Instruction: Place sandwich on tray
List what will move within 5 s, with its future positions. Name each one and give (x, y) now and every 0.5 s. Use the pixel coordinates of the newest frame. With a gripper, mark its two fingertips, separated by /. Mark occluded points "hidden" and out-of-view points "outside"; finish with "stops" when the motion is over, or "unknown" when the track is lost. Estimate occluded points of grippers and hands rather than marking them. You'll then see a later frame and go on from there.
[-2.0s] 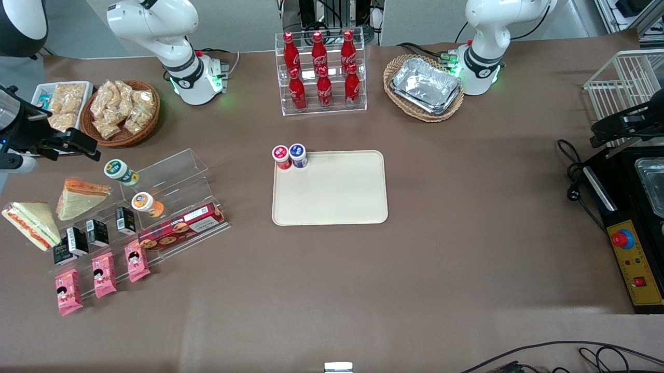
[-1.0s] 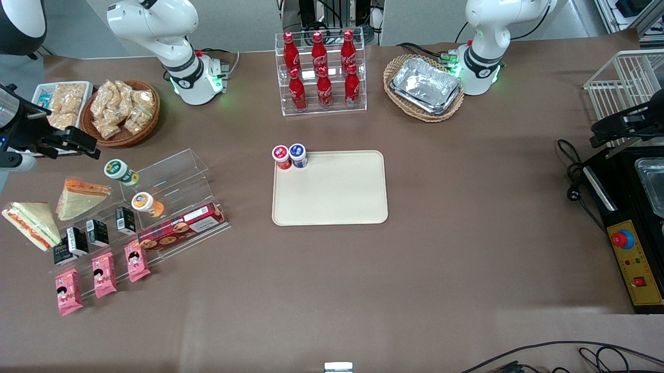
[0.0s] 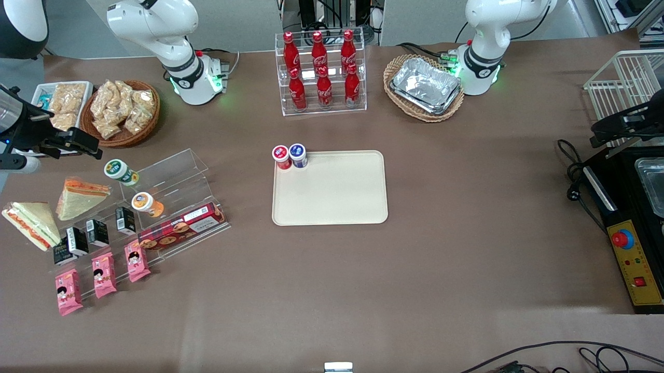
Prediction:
gripper: (62, 155)/(100, 156) (56, 156)/(94, 157) (55, 156)/(92, 157) (47, 156)/(85, 156) (19, 160)/(58, 156) outside/(29, 173) outside/(28, 194) outside/(29, 202) (5, 225)/(37, 205) (10, 226)/(41, 207) (15, 226)/(43, 208)

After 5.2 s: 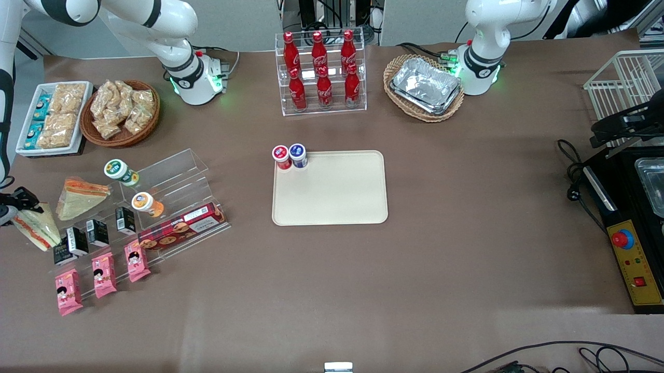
wrapped triangular sandwich: (33, 224) (26, 219) (58, 211) (123, 199) (218, 195) (291, 198) (328, 198) (331, 203) stops
gripper: (21, 223)/(40, 211) (10, 220)/(23, 211) (32, 205)/(44, 195) (108, 195)/(118, 182) (202, 185)/(210, 171) (279, 195)/(283, 182) (323, 193)/(325, 185) (327, 201)/(327, 194) (326, 206)/(327, 198) (324, 212)/(326, 195) (312, 224)/(318, 197)

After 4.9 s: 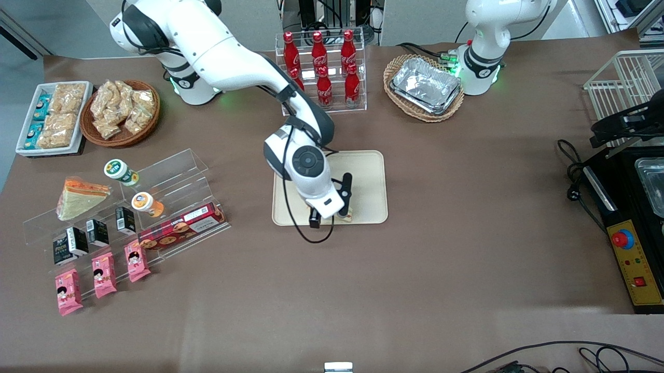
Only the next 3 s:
gripper: (318, 222)/(323, 195) (279, 225)/(291, 196) (193, 225)/(214, 195) (121, 206)/(148, 178) (72, 188)/(104, 162) (55, 182)/(90, 159) unknown

